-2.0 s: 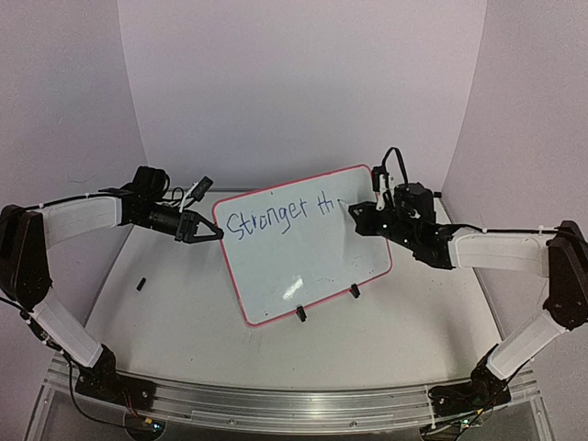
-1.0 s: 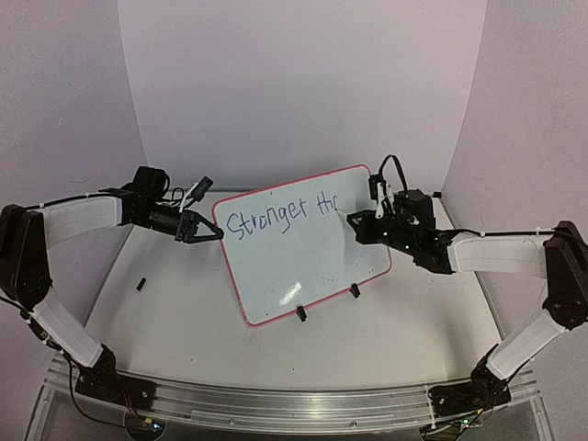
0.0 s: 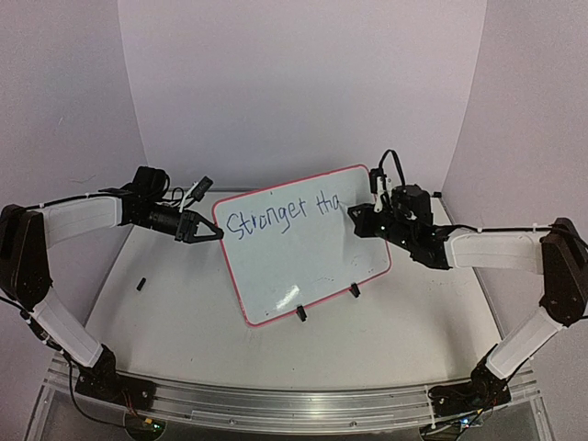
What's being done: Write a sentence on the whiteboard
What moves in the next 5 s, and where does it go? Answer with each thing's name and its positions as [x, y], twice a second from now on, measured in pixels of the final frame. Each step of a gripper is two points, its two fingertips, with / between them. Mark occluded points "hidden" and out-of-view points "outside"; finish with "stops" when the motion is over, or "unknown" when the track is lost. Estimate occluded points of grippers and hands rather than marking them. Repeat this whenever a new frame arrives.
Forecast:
white marker pen: [347, 209] [351, 207] [353, 198] [350, 204] [353, 210] [352, 201] [353, 203] [354, 202] [355, 207] [363, 204] [352, 209]
right gripper: [349, 208]/[347, 213] [353, 206]/[351, 211] [355, 197]/[353, 202] [352, 202]/[350, 207] [355, 207]/[353, 213] [354, 198]/[352, 203] [355, 201]/[353, 206] [355, 200]/[354, 206] [357, 205]/[355, 210] [364, 202]/[362, 208] [354, 208]/[352, 213]

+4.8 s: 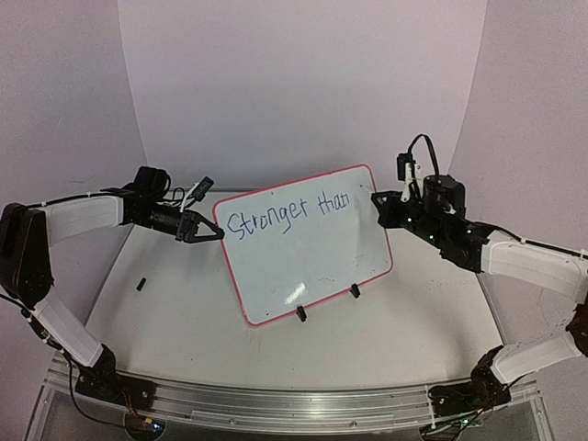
white marker pen: [371, 194] [321, 233] [271, 272] [264, 271] [259, 278] [262, 281] [267, 272] [273, 261] [268, 252] [268, 260] [272, 275]
right gripper: [373, 193]/[371, 198] [323, 232]/[321, 238] [272, 270]/[271, 277] [265, 269]/[264, 276] [260, 275]/[259, 281] [262, 279]/[262, 285] [268, 270]/[267, 276] [275, 259]/[274, 265] [270, 250]/[269, 256] [269, 258]/[268, 264] [273, 273]/[272, 279]

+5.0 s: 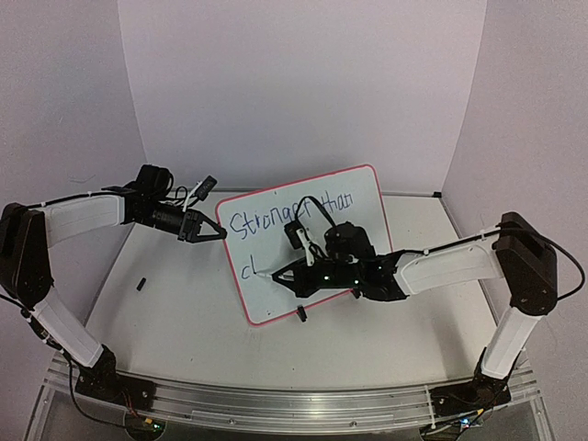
white marker pen: [272, 276] [272, 277] [271, 272] [274, 272] [277, 274] [282, 267] stops
right gripper: [273, 274]/[272, 279] [273, 275]/[273, 281] [272, 270]/[271, 276] [275, 270]/[274, 276] [278, 272]/[277, 278] [284, 265]/[283, 271] [287, 264]/[286, 271] stops

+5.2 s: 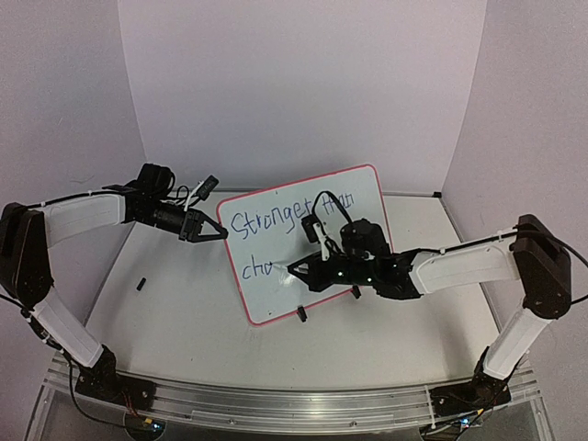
white marker pen: [287, 267] [292, 269] [292, 257] [292, 251] [294, 251] [296, 252] [295, 251] [297, 264] [303, 262] stops
right gripper: [288, 266]/[288, 272] [293, 268]/[292, 274] [293, 256]/[292, 262] [293, 249]/[292, 256] [295, 250]/[294, 256] [298, 251]/[297, 256] [296, 249]/[296, 256] [298, 263]/[297, 269] [305, 261]/[304, 267] stops

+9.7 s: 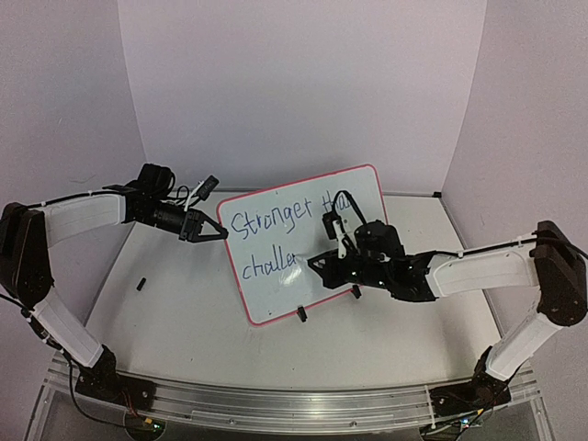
white marker pen: [308, 261] [308, 258] [311, 258] [315, 268] [320, 259] [325, 251] [323, 254] [321, 255] [320, 255] [318, 261] [321, 256]
right gripper: [309, 260]/[308, 266] [309, 256]/[308, 263] [312, 257]/[311, 263] [316, 267]/[316, 272] [322, 258]/[321, 264] [327, 249]/[326, 256] [324, 252]/[323, 258] [323, 254]/[322, 259] [321, 253]/[320, 259] [319, 260]/[318, 266] [323, 255]/[322, 260]

